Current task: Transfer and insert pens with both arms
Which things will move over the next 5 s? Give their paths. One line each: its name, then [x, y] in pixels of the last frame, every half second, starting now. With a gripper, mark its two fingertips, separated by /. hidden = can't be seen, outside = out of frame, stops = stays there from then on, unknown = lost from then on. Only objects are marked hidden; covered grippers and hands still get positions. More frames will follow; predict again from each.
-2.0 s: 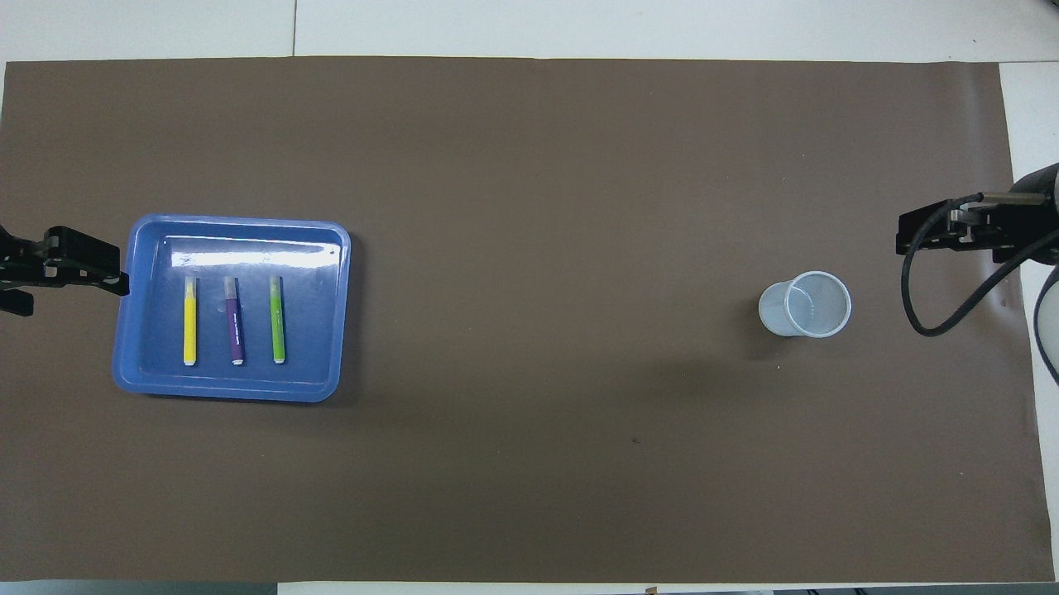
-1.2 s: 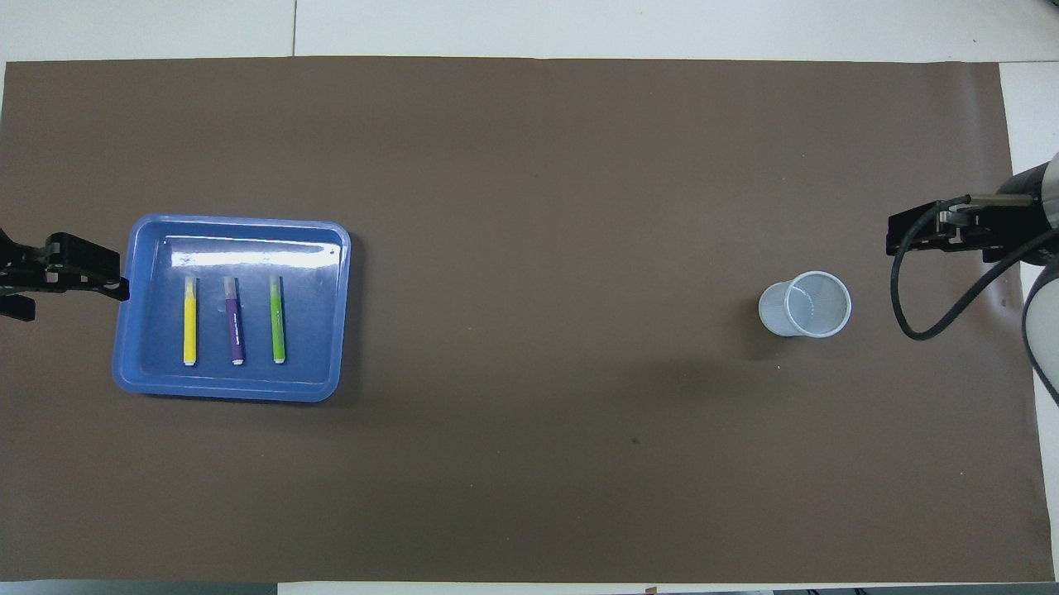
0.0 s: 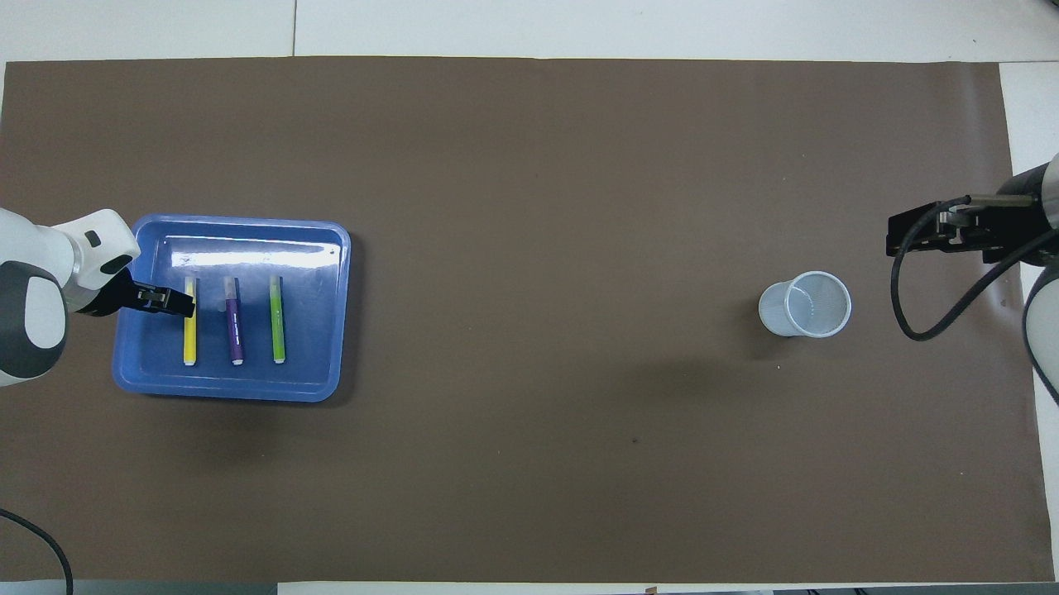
yellow pen: [190, 321] [190, 321] [190, 321] [190, 321] [186, 321] [220, 308] [259, 295] [312, 278] [392, 300] [450, 310] [461, 310]
robot's left gripper: [186, 308]/[136, 301] [192, 311]/[149, 305] [195, 317]/[159, 311] [198, 316]/[168, 311] [191, 314]/[181, 312] [175, 305]/[165, 304] [232, 277]/[221, 284] [326, 267]/[320, 281] [405, 293]/[403, 308] [450, 301]/[451, 315] [458, 302]/[460, 317]
robot's right gripper: [987, 253]/[896, 247] [987, 253]/[896, 247] [987, 253]/[896, 247] [987, 254]/[896, 248] [987, 254]/[896, 248] [987, 254]/[896, 248] [973, 259]/[882, 254] [864, 272]/[788, 265] [698, 282]/[627, 252] [574, 301]/[499, 270] [544, 304]/[469, 283]

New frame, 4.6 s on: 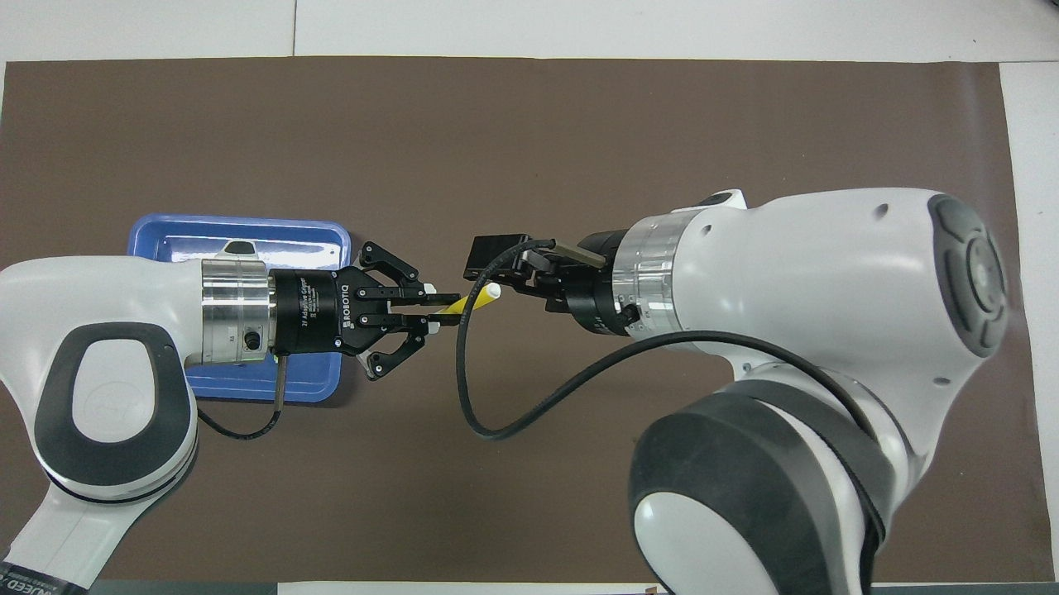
yellow pen: [463, 309] [461, 311] [459, 313] [462, 314] [462, 316] [463, 323] [510, 314] [633, 297] [765, 292] [842, 294] [834, 300]
robot's left gripper: [455, 299]/[457, 314] [457, 304]/[459, 319] [461, 305]/[463, 320] [461, 306]/[463, 321] [460, 307]/[462, 322] [461, 309]/[463, 324] [469, 306]/[475, 358] [434, 301]/[427, 383] [333, 317]/[292, 369] [253, 311]/[196, 329] [247, 298]/[197, 305]
robot's right gripper: [553, 301]/[479, 271] [547, 310]/[472, 290] [531, 326]/[453, 312] [538, 315]/[459, 303] [518, 311]/[466, 303] [490, 314]/[475, 312] [520, 309]/[505, 307] [685, 285]/[671, 285] [851, 268]/[837, 269] [871, 289]/[857, 292] [858, 298]/[845, 300]

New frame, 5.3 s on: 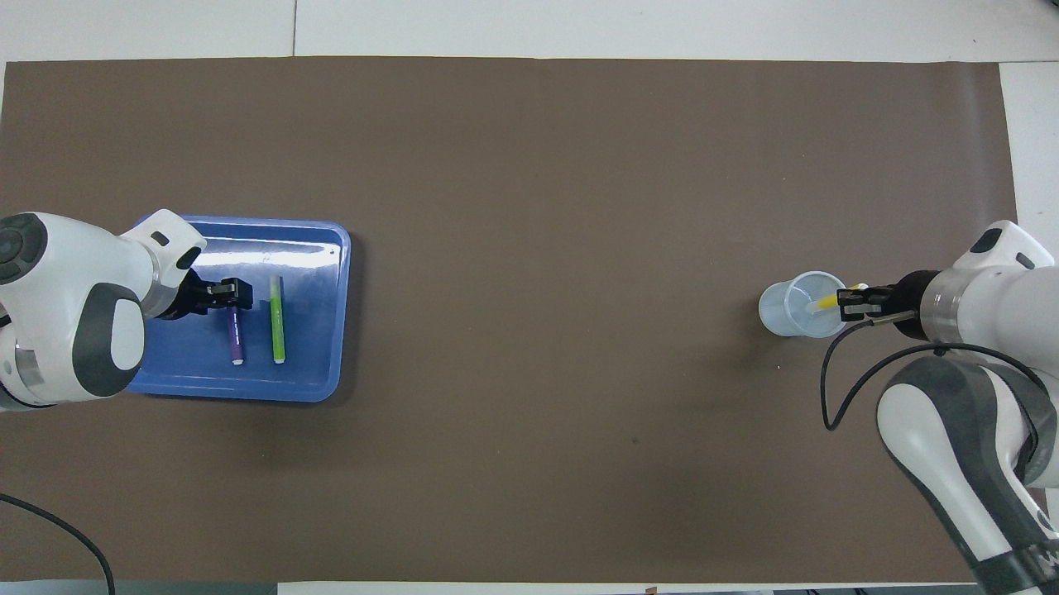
yellow pen: [829, 301] [824, 304] [822, 304] [809, 317] [797, 309] [794, 307] [794, 307] [794, 307] [794, 307] hidden hidden
purple pen: [233, 321] [233, 321] [232, 321] [223, 319] [229, 312] [315, 303] [424, 304] [494, 334] [531, 362] [521, 363] [509, 362]
robot's left gripper: [245, 300]/[206, 305] [241, 303]/[211, 307] [232, 304]/[222, 305] [224, 301]/[214, 302] [218, 292]/[207, 297] [313, 280]/[306, 293] [420, 294]/[418, 308] [486, 326]/[488, 340] [521, 355]/[524, 370] [498, 351]/[501, 366] [497, 356]/[499, 371]
robot's right gripper: [853, 297]/[840, 299] [849, 298]/[837, 299] [851, 298]/[832, 301] [879, 293]/[819, 301] [911, 281]/[845, 288] [994, 268]/[912, 274] [1004, 248]/[911, 248] [942, 249]/[851, 248] [779, 282]/[704, 279] [644, 300]/[573, 298] [597, 328]/[523, 327]

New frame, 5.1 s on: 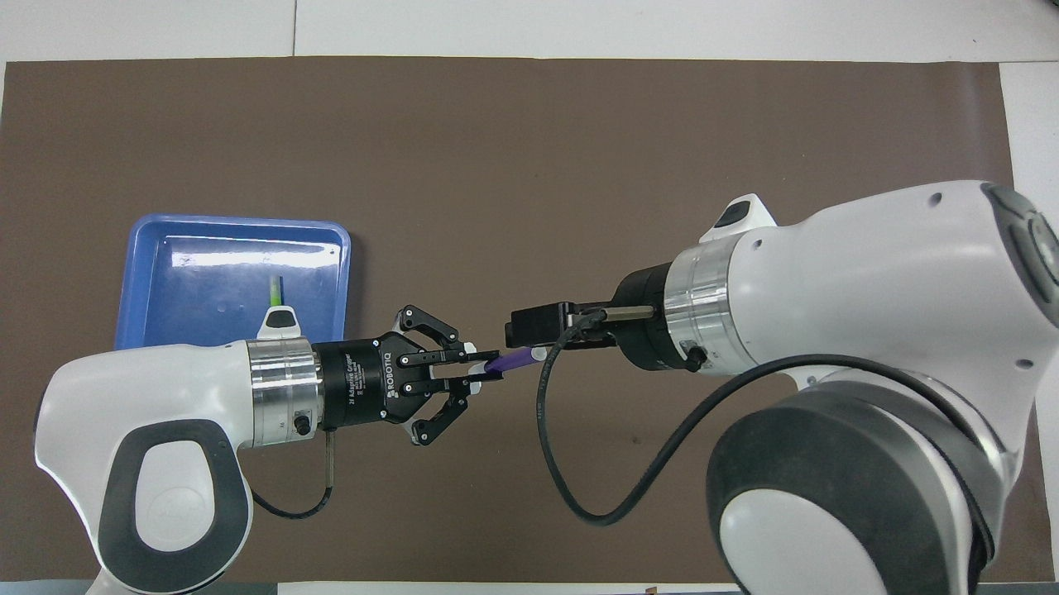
purple pen: [506, 362] [505, 362] [501, 362] [518, 356] [665, 322] [779, 306] [843, 305] [839, 300] [829, 291] [819, 283] [814, 282]
robot's left gripper: [495, 355]/[497, 370] [495, 357]/[498, 371] [491, 355]/[493, 370] [486, 339]/[493, 390] [449, 331]/[441, 410] [356, 343]/[311, 387] [292, 332]/[232, 346] [294, 314]/[240, 322] [290, 308]/[257, 311] [278, 308]/[267, 309] [261, 296]/[250, 298]
robot's right gripper: [590, 338]/[515, 338] [561, 357]/[496, 359] [532, 356]/[518, 356] [545, 351]/[531, 352] [689, 314]/[675, 314] [841, 301]/[827, 303] [875, 300]/[862, 303] [869, 295]/[856, 298] [858, 283]/[845, 285] [848, 278]/[835, 280] [838, 277]/[827, 279]

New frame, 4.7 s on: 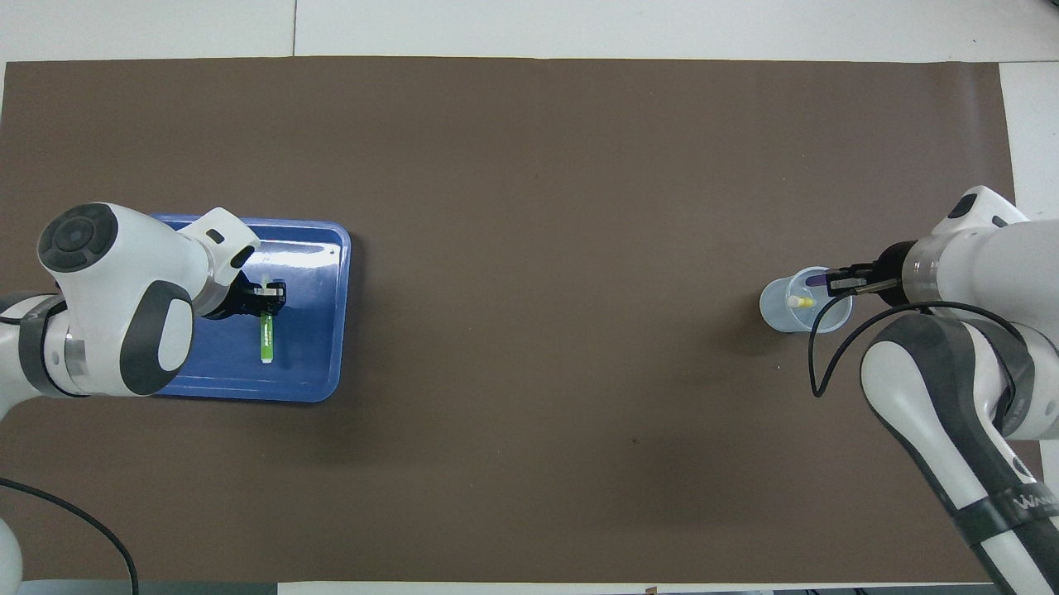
green pen: [266, 319] [259, 311] [312, 287] [362, 306] [404, 329] [441, 354] [455, 359] stops
robot's left gripper: [271, 306]/[260, 307] [264, 294]/[253, 298] [316, 272]/[310, 284] [372, 290]/[368, 305] [439, 330]/[437, 344] [457, 351]/[456, 366] [460, 346]/[459, 361] [469, 343]/[469, 358] stops
robot's right gripper: [842, 276]/[830, 278] [838, 277]/[826, 279] [860, 273]/[811, 282] [897, 264]/[829, 275] [829, 273]/[757, 274] [653, 317]/[580, 299] [566, 333]/[488, 315] [540, 346]/[462, 332] [529, 366]/[450, 355] [527, 359]/[452, 348] [524, 349]/[459, 339]

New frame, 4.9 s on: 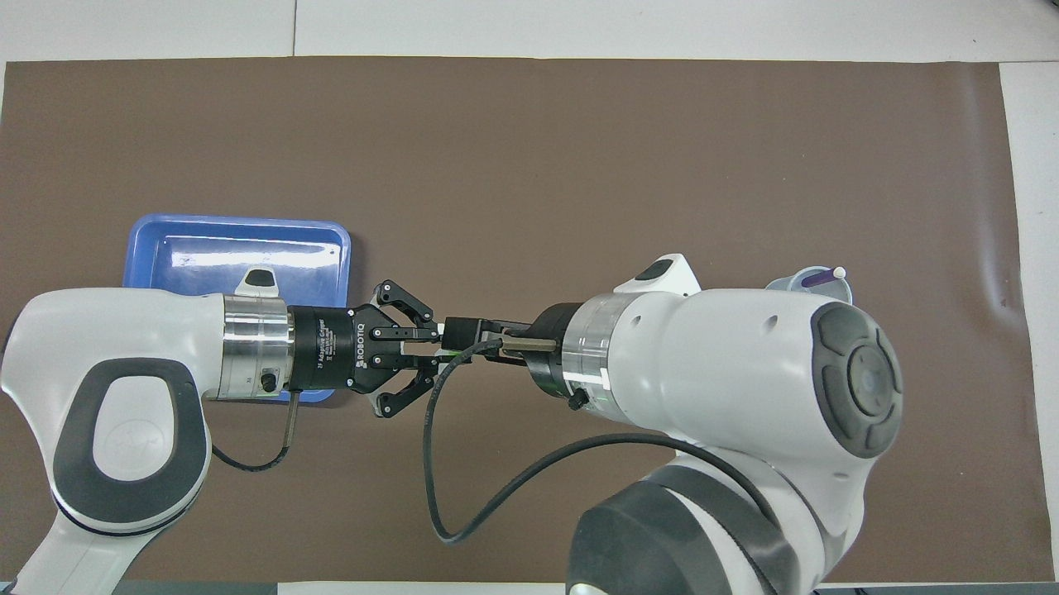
green pen: [455, 354] [459, 353] [493, 343] [631, 307] [755, 299] [829, 298] [837, 304] [833, 308] [826, 311] stops
robot's left gripper: [466, 339]/[467, 354] [466, 339]/[467, 354] [470, 332]/[471, 368] [431, 317]/[419, 395] [314, 305]/[271, 362] [206, 291]/[129, 317] [149, 295]/[54, 298] [158, 289]/[67, 294] [170, 284]/[81, 289] [167, 281]/[78, 285] [158, 280]/[68, 285]
robot's right gripper: [527, 350]/[457, 338] [496, 345]/[480, 343] [507, 339]/[492, 336] [649, 304]/[635, 302] [806, 286]/[792, 288] [856, 289]/[842, 293] [868, 297]/[854, 300] [855, 302]/[842, 305] [843, 300]/[831, 303] [838, 297]/[825, 300] [840, 296]/[818, 301]

